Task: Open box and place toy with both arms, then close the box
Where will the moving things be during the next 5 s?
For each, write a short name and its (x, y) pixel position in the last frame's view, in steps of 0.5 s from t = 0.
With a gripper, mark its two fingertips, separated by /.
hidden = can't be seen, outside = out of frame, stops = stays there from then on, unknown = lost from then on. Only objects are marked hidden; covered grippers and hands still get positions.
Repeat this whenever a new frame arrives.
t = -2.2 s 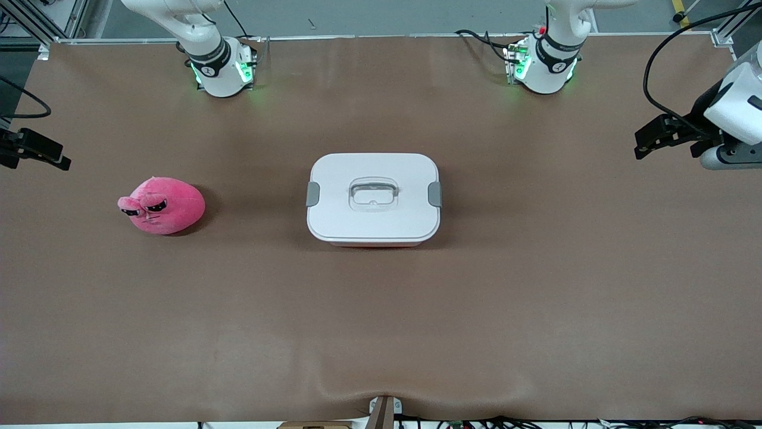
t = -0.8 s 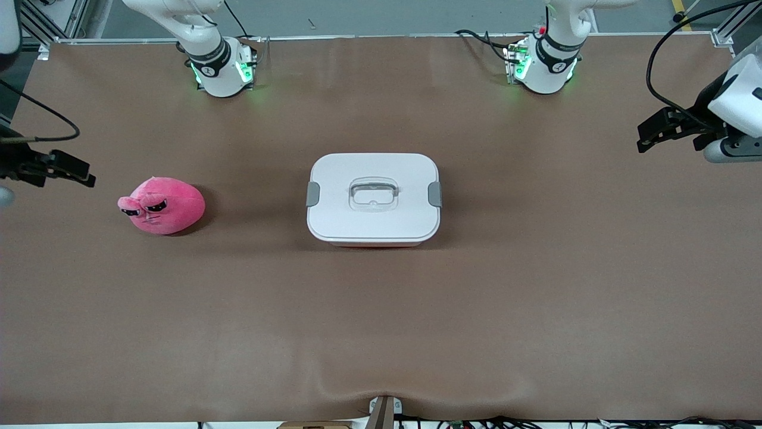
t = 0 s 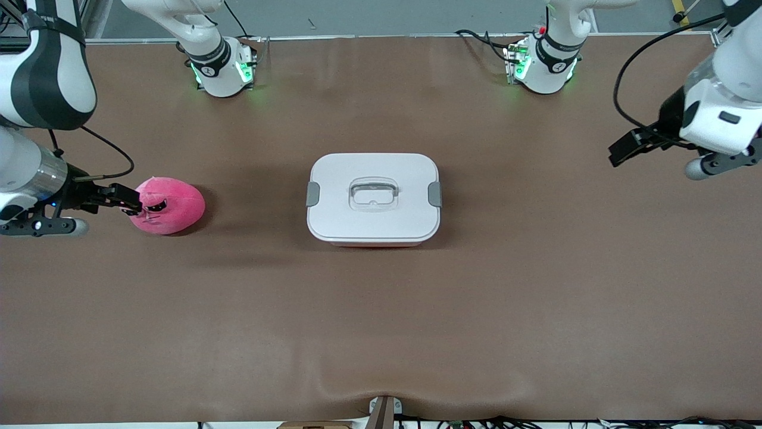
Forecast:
robot's left gripper: (612, 163)/(656, 147) (563, 167)/(598, 140) (526, 181)/(549, 147) (503, 186)/(517, 149) (477, 186)/(489, 150) (440, 193)/(441, 157) (416, 190)/(415, 157) (398, 200)/(395, 170) (383, 196)/(382, 167) (372, 196)/(372, 170) (369, 193)/(369, 169)
robot's right gripper: (98, 210)/(139, 208) (112, 222)/(151, 217) (126, 229)/(163, 225) (131, 218)/(166, 209) (137, 207)/(171, 198) (134, 200)/(164, 192) (137, 199)/(162, 192) (135, 202)/(158, 196) (148, 197)/(151, 196) (148, 194)/(150, 193) (143, 191)/(146, 190)

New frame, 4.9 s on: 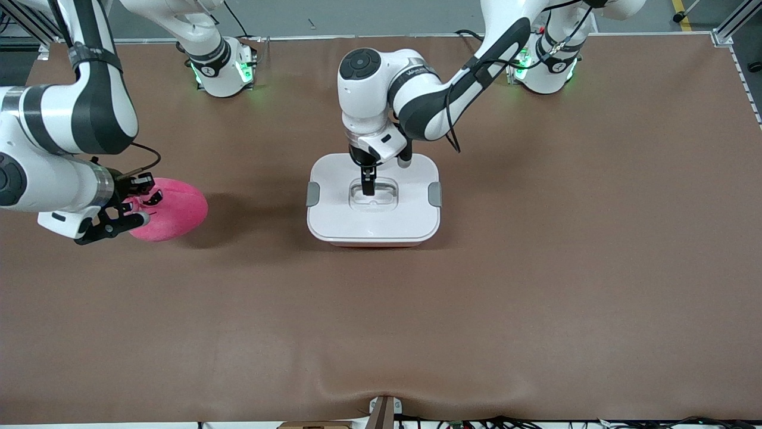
pink plush toy: (168, 210) (176, 213) (191, 208) (188, 216) (217, 208) (263, 197) (310, 183) (319, 190) (320, 197) (323, 196) (327, 198)
white box lid with grey handle: (374, 197) (374, 197) (374, 194) (375, 191) (395, 188) (454, 208) (504, 222) (557, 222) (580, 210) (577, 200) (556, 198)
robot's left gripper: (369, 194)/(370, 168) (370, 193)/(370, 173) (368, 187)/(368, 185) (368, 186)/(368, 184) (387, 175)/(387, 173) (454, 201)/(454, 199) (500, 213)/(500, 211) (560, 215)/(561, 212) (587, 200)/(589, 198) (584, 193)/(586, 191) (563, 193)/(565, 191)
robot's right gripper: (141, 191)/(144, 190) (146, 193)/(149, 191) (153, 190)/(156, 188) (161, 189)/(163, 187) (185, 185)/(187, 183) (241, 167)/(243, 164) (299, 155)/(300, 152) (297, 166)/(297, 163) (303, 169)/(302, 166) (309, 173)/(308, 170) (313, 174)/(312, 171)

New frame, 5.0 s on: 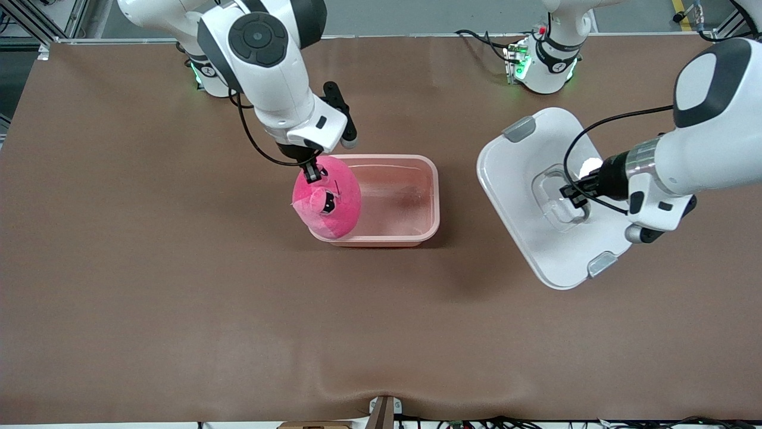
pink plush toy: (327, 198) (329, 198) (358, 200) (389, 203) (389, 203) (389, 203) (389, 203) hidden hidden hidden hidden
white box lid with grey handle: (556, 198) (535, 189) (537, 191) (541, 193) (514, 193) (472, 193) (436, 196) (408, 197) (388, 196) (378, 194) (375, 195)
robot's left gripper: (563, 193)/(565, 191) (539, 185)/(541, 184) (549, 187)/(551, 186) (547, 188)/(550, 187) (519, 188)/(520, 186) (475, 187)/(476, 184) (434, 190)/(434, 187) (403, 192)/(403, 189) (383, 189)/(383, 187) (374, 189)/(374, 187) (371, 190)/(371, 188)
robot's right gripper: (313, 174)/(312, 171) (315, 173)/(314, 170) (313, 187)/(304, 161) (261, 215)/(257, 176) (192, 217)/(209, 177) (110, 191)/(148, 159) (65, 175)/(113, 154) (52, 160)/(102, 155) (41, 158)/(87, 155) (37, 151)/(84, 148) (39, 161)/(85, 160)

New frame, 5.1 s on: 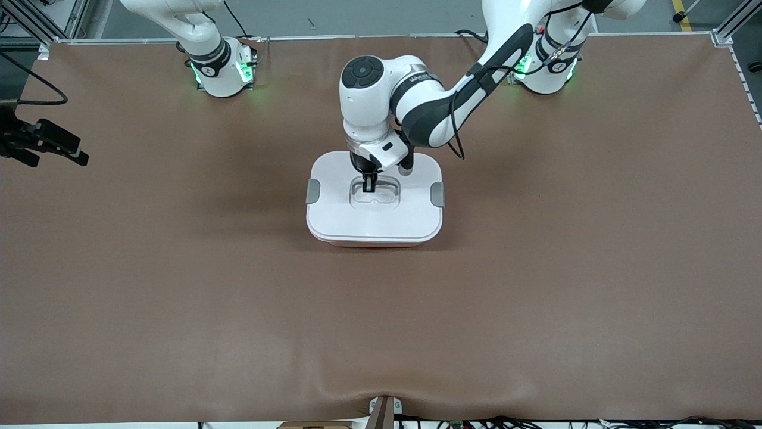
robot's left gripper: (370, 190)/(370, 188) (370, 191)/(370, 189) (369, 191)/(369, 189) (368, 192)/(368, 188) (373, 203)/(375, 178) (431, 217)/(441, 182) (484, 216)/(505, 181) (538, 208)/(575, 183) (600, 190)/(647, 174) (634, 180)/(688, 172) (650, 162)/(707, 159)
robot's right gripper: (39, 163)/(85, 162) (30, 159)/(78, 159) (29, 134)/(78, 135) (26, 137)/(75, 138) (22, 139)/(72, 140) (28, 141)/(77, 141) (31, 142)/(79, 141) (31, 141)/(79, 140) (31, 141)/(79, 140) (36, 141)/(84, 139) (31, 136)/(80, 135)

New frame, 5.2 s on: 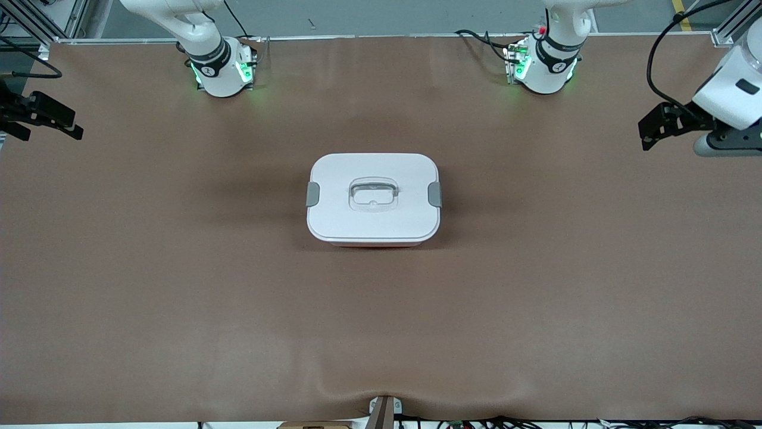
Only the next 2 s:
robot's left gripper: (646, 147)/(704, 146) (640, 118)/(696, 118) (631, 117)/(683, 120) (633, 121)/(685, 123) (639, 123)/(691, 124)

